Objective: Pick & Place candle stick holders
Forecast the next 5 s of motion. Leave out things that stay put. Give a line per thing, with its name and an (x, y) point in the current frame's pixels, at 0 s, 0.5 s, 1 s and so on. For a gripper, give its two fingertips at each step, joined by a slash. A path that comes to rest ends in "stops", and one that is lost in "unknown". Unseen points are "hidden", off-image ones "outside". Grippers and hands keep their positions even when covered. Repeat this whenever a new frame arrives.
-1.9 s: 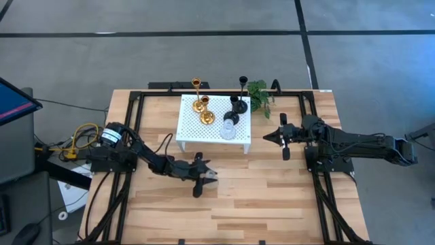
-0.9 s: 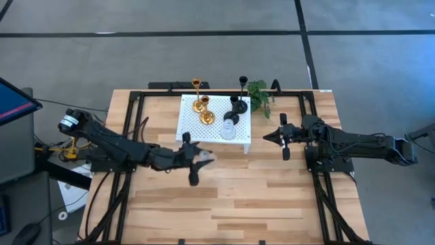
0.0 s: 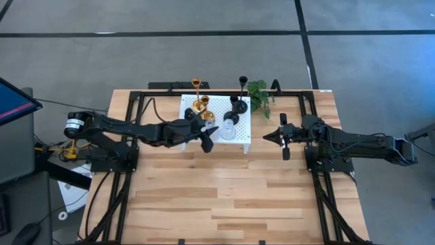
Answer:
robot's left gripper: (214, 122)/(217, 127) (214, 120)/(218, 126) (214, 120)/(217, 126) (213, 118)/(219, 129) (212, 116)/(220, 129) (212, 119)/(218, 134) (205, 117)/(211, 133) (204, 139)/(206, 150) (204, 153)/(204, 154) (210, 150)/(210, 150) (212, 141)/(212, 141)

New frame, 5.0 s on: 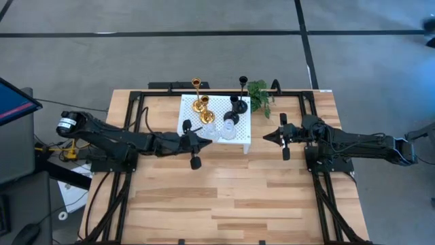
robot's left gripper: (212, 142)/(212, 142) (211, 134)/(211, 134) (212, 135)/(212, 135) (203, 148)/(203, 149) (185, 148)/(185, 148) (174, 150)/(174, 151) (172, 148)/(172, 148) (170, 148)/(170, 148) (171, 162)/(171, 162) (169, 172)/(169, 172) (170, 172)/(170, 173)
robot's right gripper: (263, 137)/(263, 137) (263, 137)/(263, 137) (263, 137)/(263, 137) (263, 138)/(263, 138) (264, 136)/(264, 136) (269, 136)/(269, 136) (275, 135)/(275, 135) (281, 135)/(281, 135) stops

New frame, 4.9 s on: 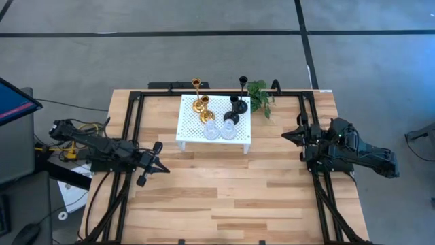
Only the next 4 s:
robot's right gripper: (281, 135)/(281, 135) (281, 135)/(281, 135) (281, 135)/(281, 135) (277, 136)/(277, 136) (274, 140)/(274, 140) stops

